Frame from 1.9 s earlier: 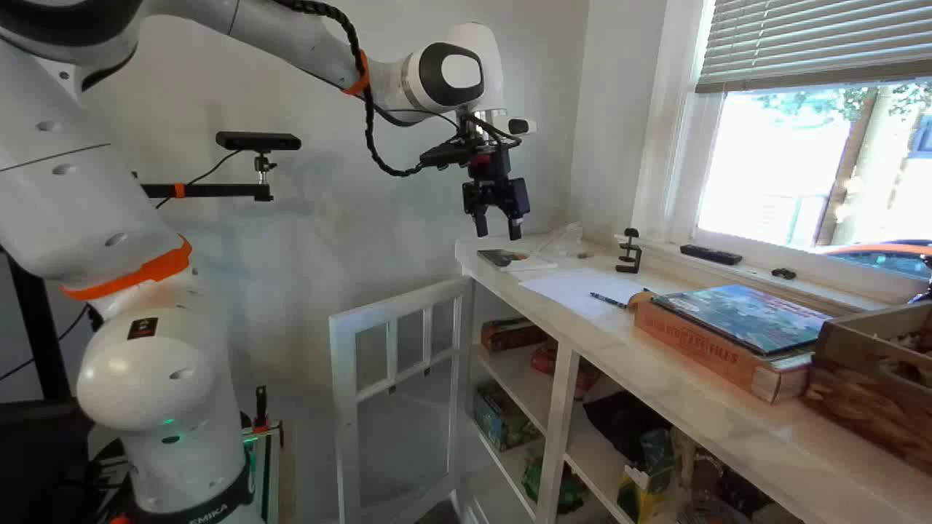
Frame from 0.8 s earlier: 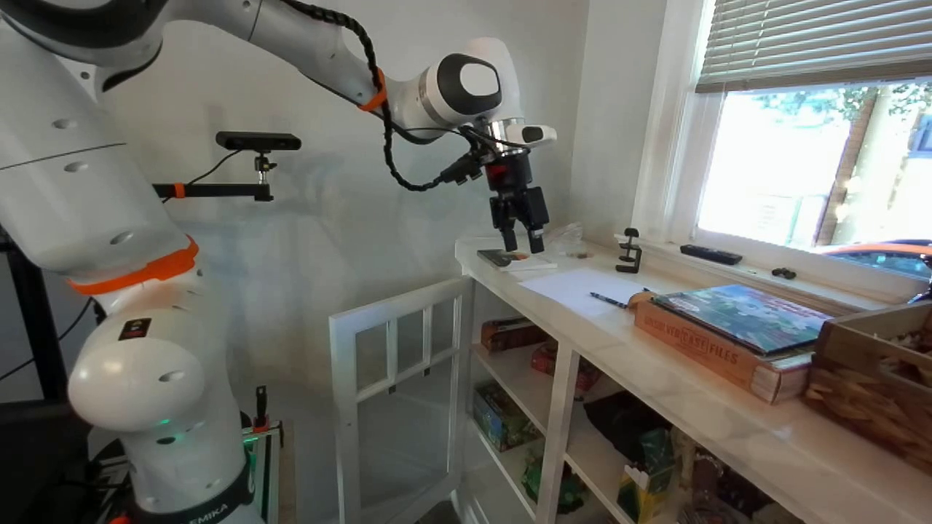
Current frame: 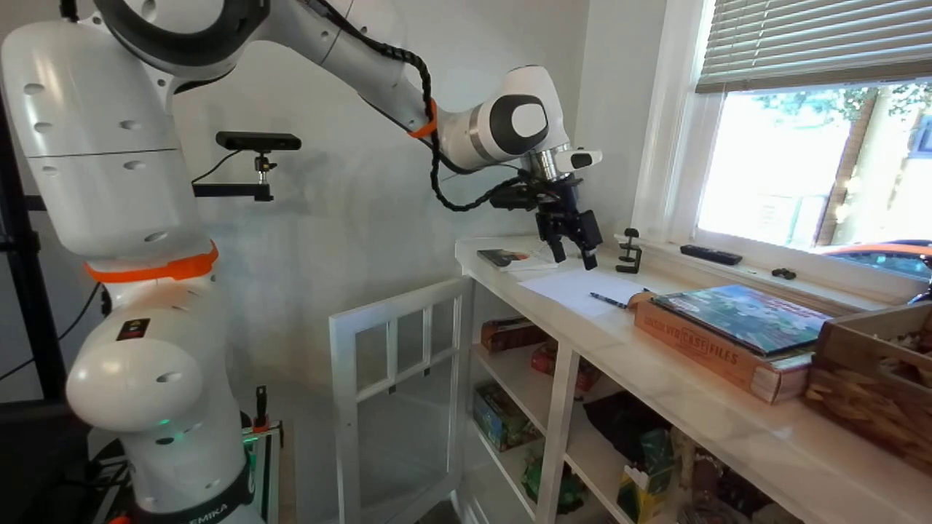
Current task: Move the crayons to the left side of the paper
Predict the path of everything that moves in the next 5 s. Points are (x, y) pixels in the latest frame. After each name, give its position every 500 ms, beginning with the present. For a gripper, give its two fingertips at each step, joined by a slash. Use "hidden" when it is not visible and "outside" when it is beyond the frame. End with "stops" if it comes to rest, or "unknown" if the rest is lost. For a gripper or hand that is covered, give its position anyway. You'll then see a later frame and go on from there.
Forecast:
gripper: (592, 269)/(563, 263) (604, 280)/(578, 271) (606, 290)/(587, 277) (613, 293)/(597, 277) (617, 295)/(601, 280) (619, 300)/(604, 285) (613, 304)/(605, 295) (610, 298)/(610, 298) (617, 299)/(611, 293) (622, 306)/(613, 290) (623, 313)/(618, 301)

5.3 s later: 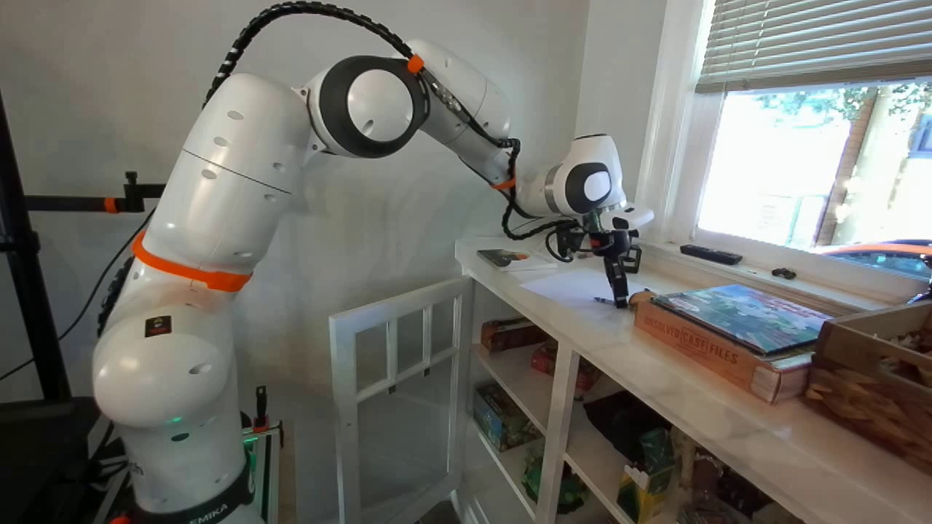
blue crayon: (613, 303) (607, 296) (601, 289) (582, 276) (568, 273) (566, 274) stops
gripper: (623, 309)/(621, 304) (623, 307)/(622, 305) (611, 295)/(611, 293) (591, 279)/(590, 277) (576, 275)/(574, 274) (575, 271)/(573, 270) (574, 278)/(572, 276) (582, 280)/(566, 273) (604, 279)/(581, 267) (634, 284)/(604, 275) (656, 278)/(619, 273)

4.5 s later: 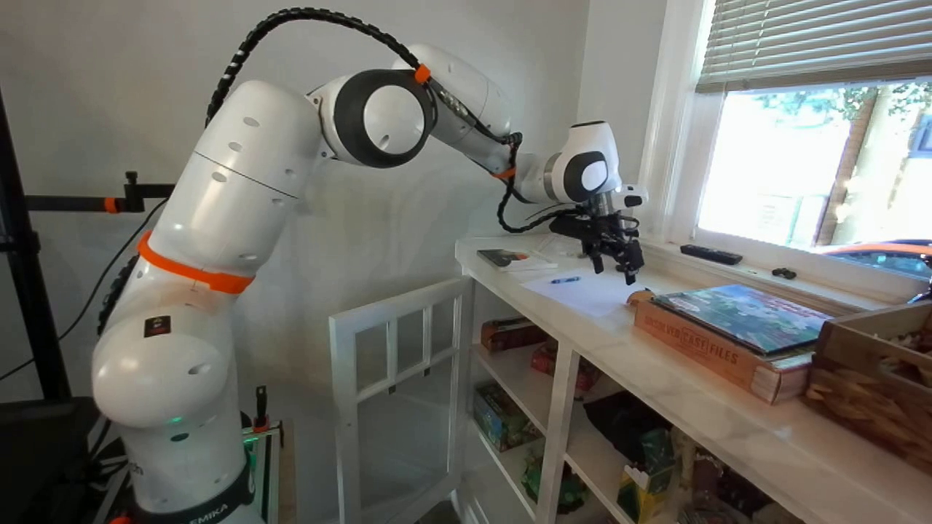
gripper: (632, 284)/(602, 274) (656, 279)/(619, 274) (657, 277)/(618, 274) (664, 284)/(624, 283) (665, 287)/(627, 287) (670, 289)/(632, 289) (661, 293)/(639, 293) (649, 293)/(648, 293) (644, 292)/(643, 292) (659, 288)/(635, 287) (668, 291)/(628, 290)

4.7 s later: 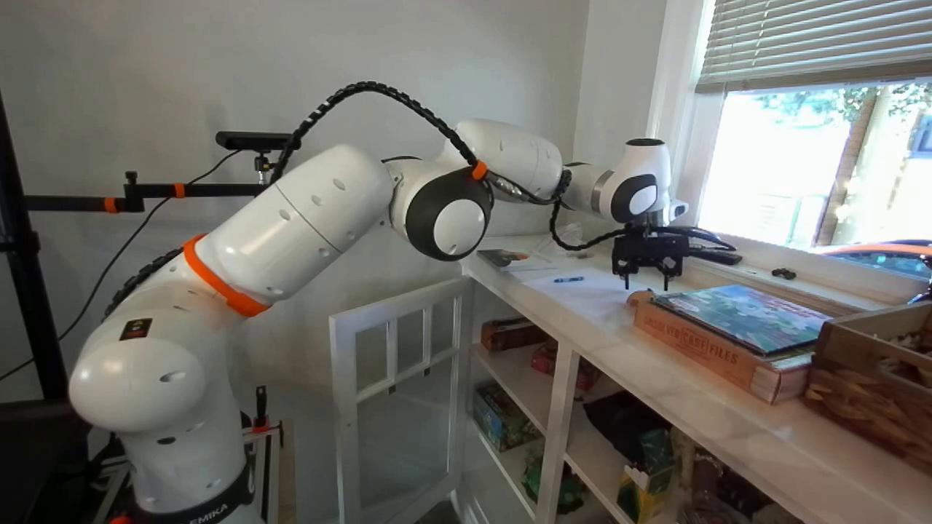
dark blue crayon: hidden hidden hidden hidden hidden hidden hidden (666, 295) (647, 285) (629, 269) (616, 263)
gripper: (665, 289)/(631, 289) (666, 293)/(629, 292) (653, 295)/(640, 294) (652, 294)/(644, 294) (672, 291)/(644, 290) (675, 297)/(651, 295) (670, 300)/(662, 299) (669, 298)/(665, 297) (650, 286)/(646, 285) (633, 272)/(629, 271) (619, 265)/(616, 264)

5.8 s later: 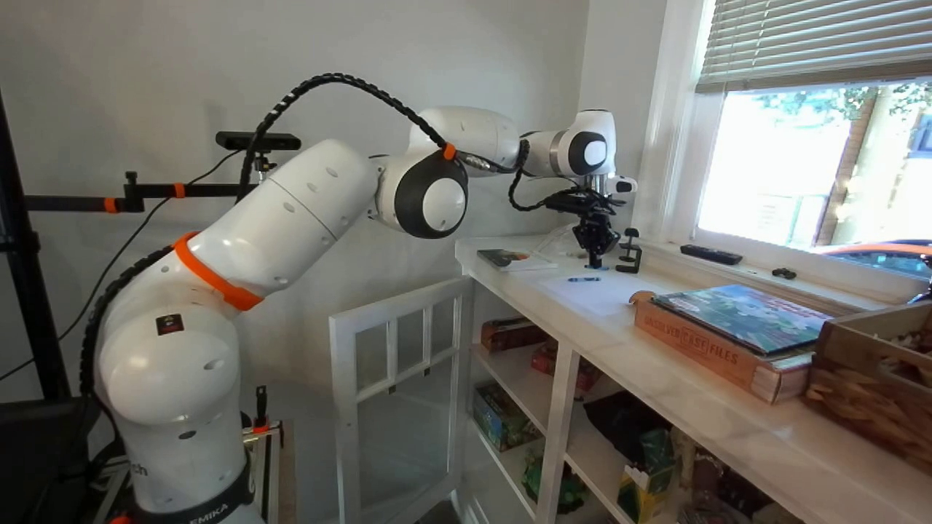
dark blue crayon: (596, 268) (591, 275) (587, 277) stops
gripper: (599, 268)/(596, 268) (594, 276)/(592, 275) (589, 281)/(587, 279) (587, 281)/(585, 280) (588, 284)/(577, 279) (588, 284)/(574, 277) (589, 279)/(574, 272) (589, 274)/(570, 265) (573, 265)/(551, 255) (556, 259)/(537, 250) (546, 262)/(528, 251)

